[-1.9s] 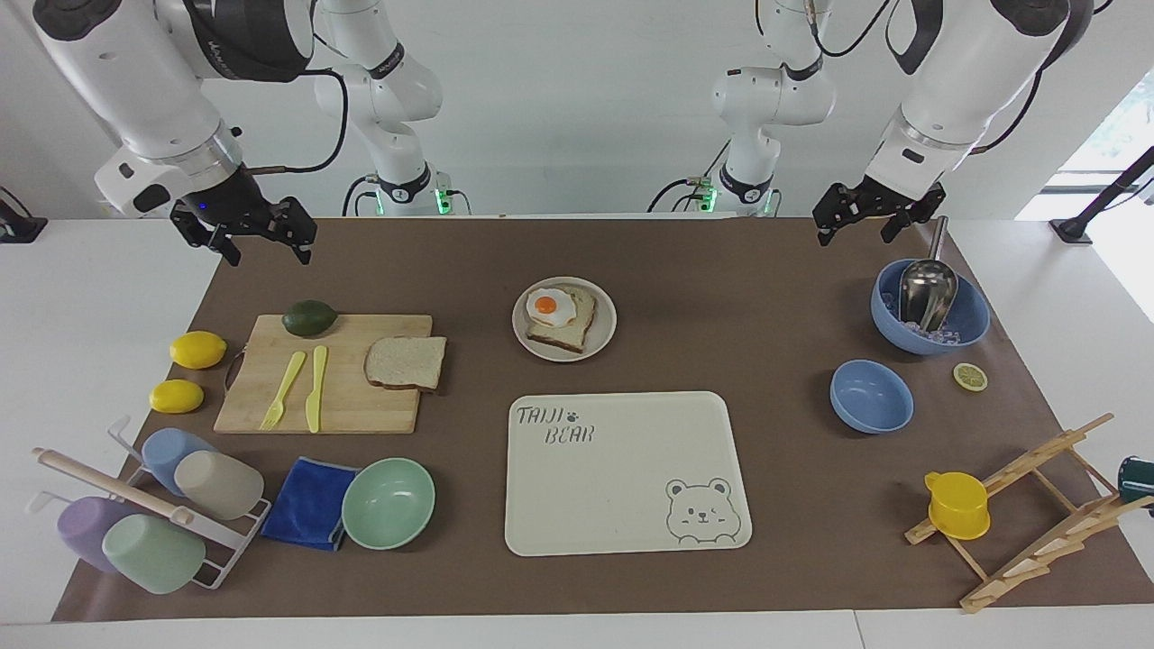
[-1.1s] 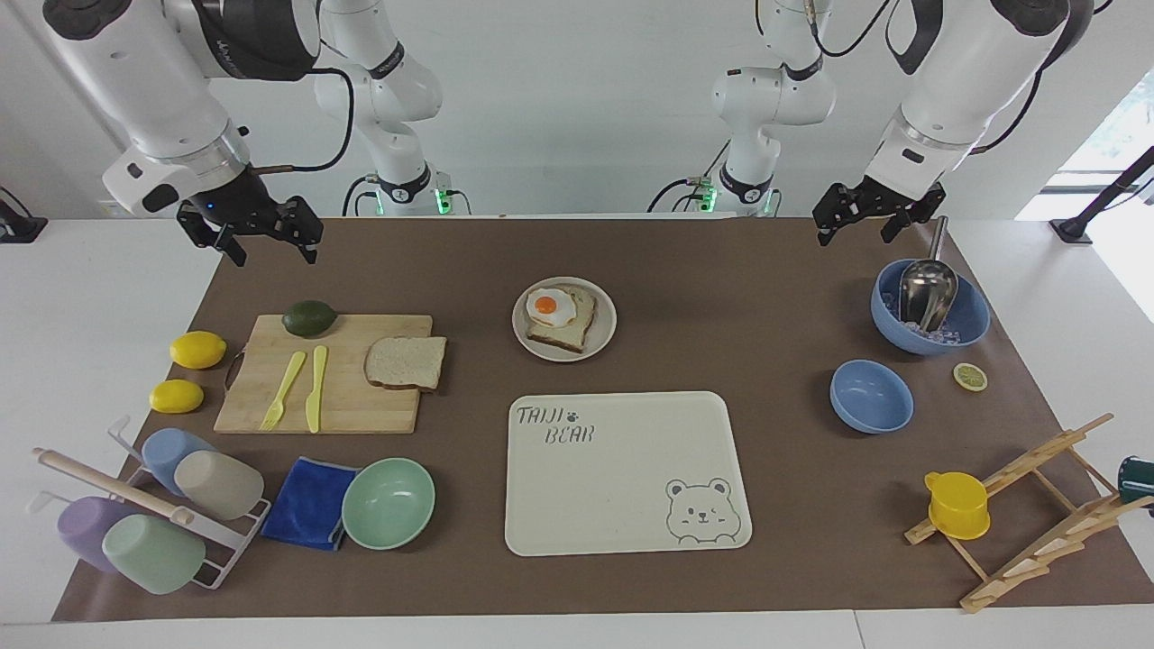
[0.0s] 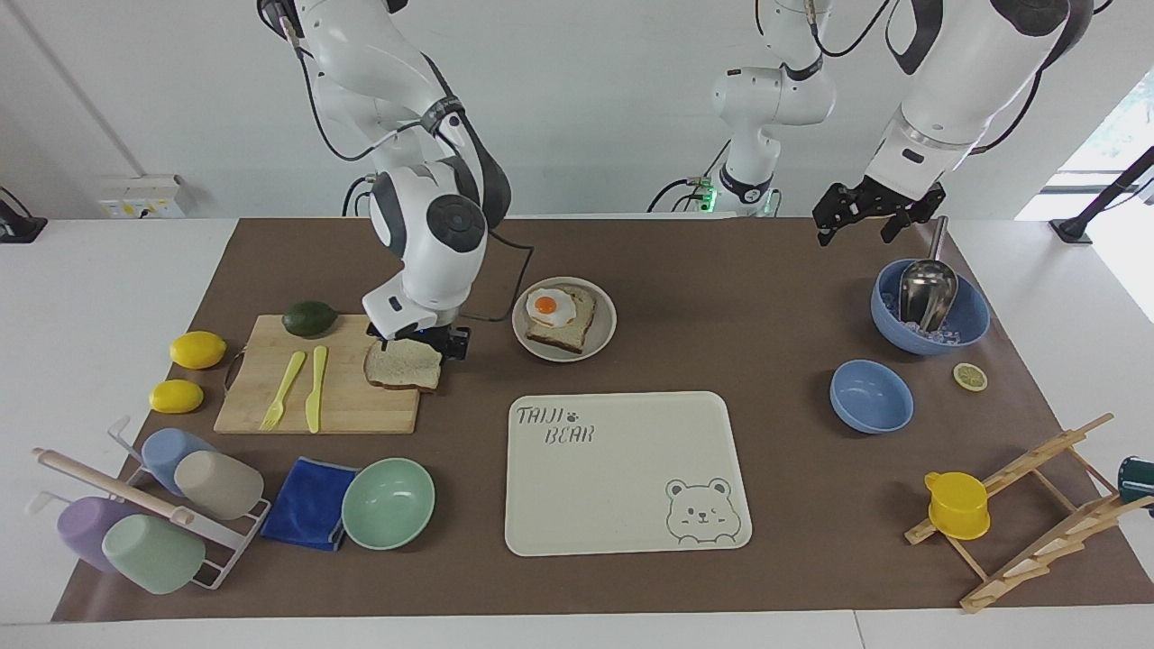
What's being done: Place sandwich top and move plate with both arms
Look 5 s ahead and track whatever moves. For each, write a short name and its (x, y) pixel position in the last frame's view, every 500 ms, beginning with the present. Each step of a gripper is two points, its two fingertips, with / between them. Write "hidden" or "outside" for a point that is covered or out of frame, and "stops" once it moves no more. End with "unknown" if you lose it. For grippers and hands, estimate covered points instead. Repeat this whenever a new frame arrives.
plain bread slice: (406, 362) (406, 362) (404, 364) (404, 364) (406, 358) (431, 334) (475, 302) (505, 297) (529, 300) (540, 303) (548, 307)
robot's right gripper: (387, 347)/(440, 361) (415, 351)/(463, 365) (406, 351)/(452, 365) (407, 350)/(450, 362) (416, 353)/(433, 358) (440, 318)/(446, 320) (479, 276)/(484, 278) (518, 278)/(523, 280) (529, 277)/(534, 278) (538, 282)/(543, 283) (547, 284)/(552, 284)

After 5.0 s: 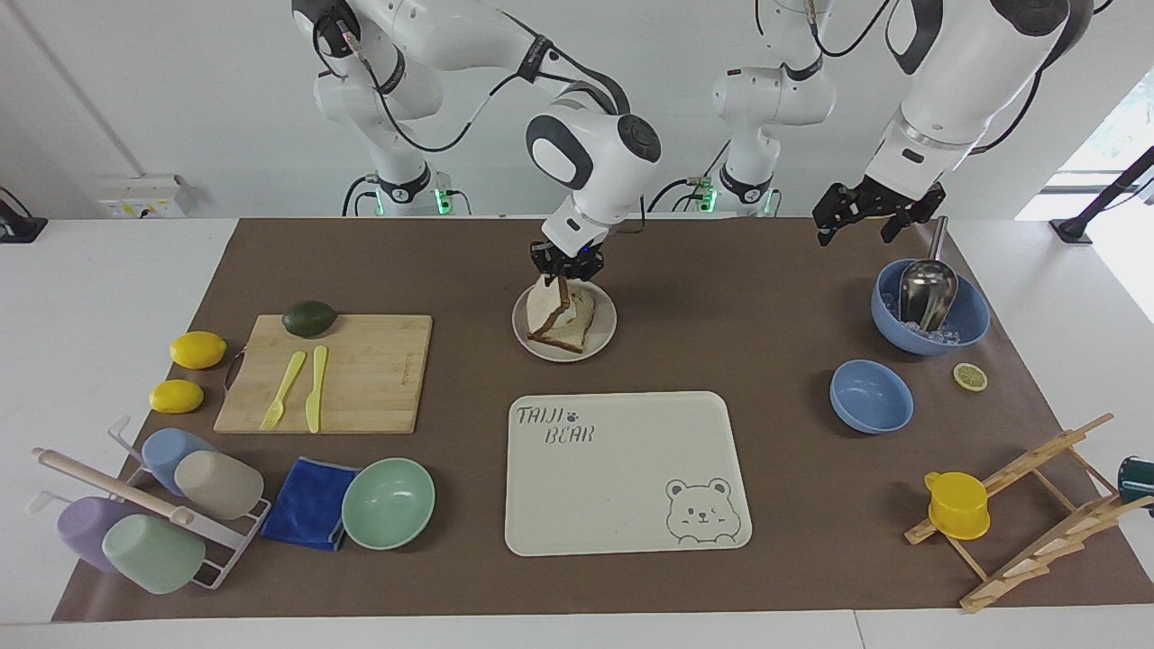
robot's left gripper: (827, 240)/(886, 237) (827, 240)/(886, 237) (827, 240)/(886, 237) (827, 240)/(886, 236) (827, 240)/(885, 236) (819, 239)/(877, 236) (734, 269)/(787, 266) (646, 303)/(694, 306) (615, 322)/(659, 326) (609, 323)/(650, 326) (605, 320)/(633, 323)
robot's right gripper: (547, 284)/(552, 284) (557, 285)/(576, 286) (545, 283)/(593, 287) (517, 279)/(569, 288) (435, 291)/(492, 301) (365, 301)/(424, 308) (278, 279)/(336, 287) (264, 266)/(324, 273) (247, 266)/(305, 275) (241, 256)/(301, 262) (229, 244)/(290, 249)

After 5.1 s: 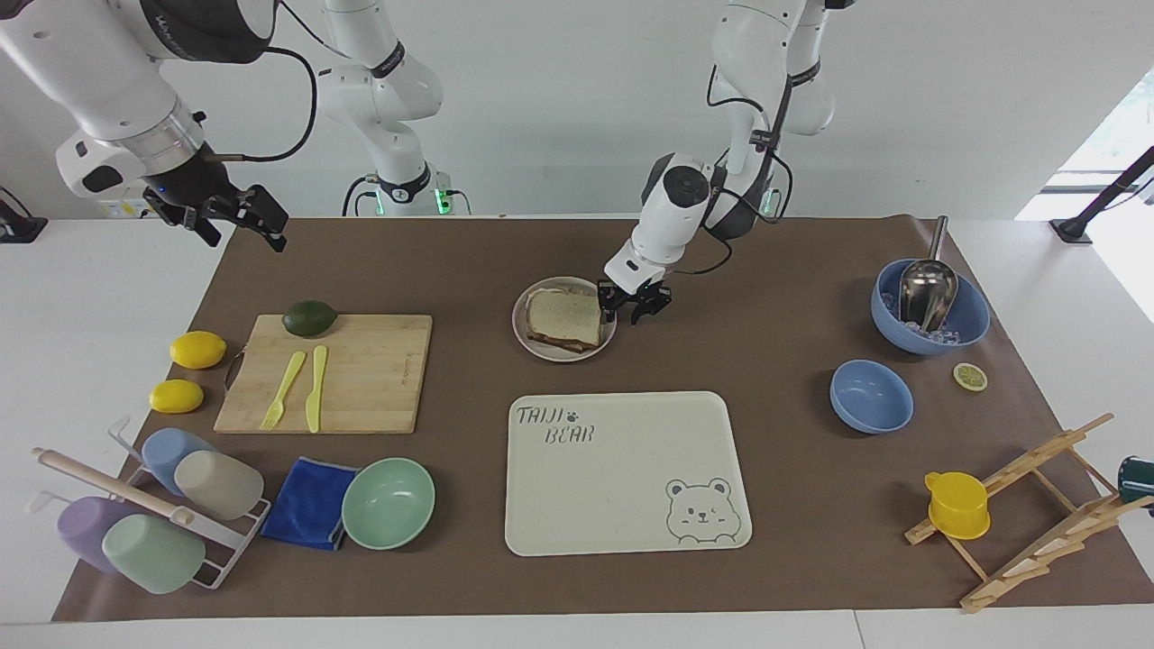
plain bread slice: (563, 315) (563, 315) (563, 315) (574, 321) (597, 341) (619, 398) (629, 444) (628, 464) (626, 475) stops
round white plate: (564, 319) (564, 319) (563, 319) (576, 324) (599, 343) (619, 397) (627, 443) (625, 464) (623, 473) stops
bread slice with fried egg: (561, 317) (561, 317) (561, 317) (573, 322) (596, 341) (615, 396) (623, 440) (621, 460) (619, 470) stops
robot's left gripper: (605, 320)/(630, 322) (607, 318)/(614, 319) (607, 318)/(609, 318) (620, 317)/(622, 318) (655, 330)/(657, 330) (680, 382)/(682, 382) (683, 444)/(685, 443) (675, 452)/(677, 452) (668, 455)/(699, 448) (745, 447)/(790, 436) (826, 368)/(878, 358)
robot's right gripper: (219, 241)/(280, 246) (228, 237)/(291, 239) (249, 240)/(316, 238) stops

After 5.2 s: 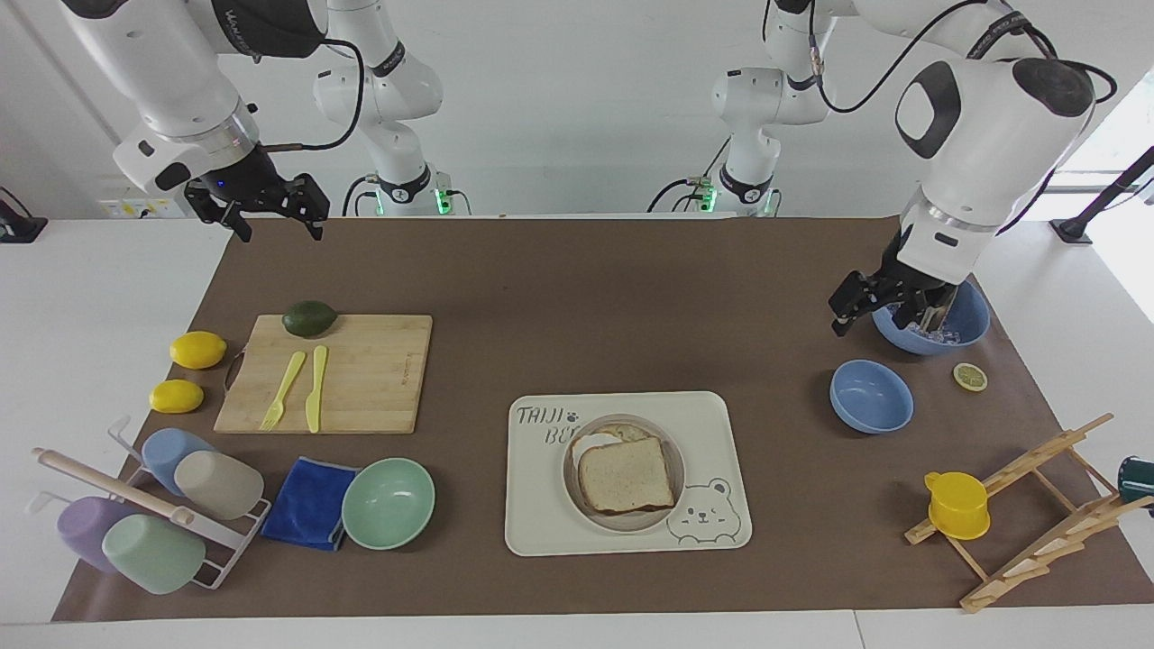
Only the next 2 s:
robot's left gripper: (843, 331)/(899, 324) (848, 254)/(904, 252) (849, 254)/(907, 251) (839, 249)/(899, 246) (833, 248)/(892, 247)

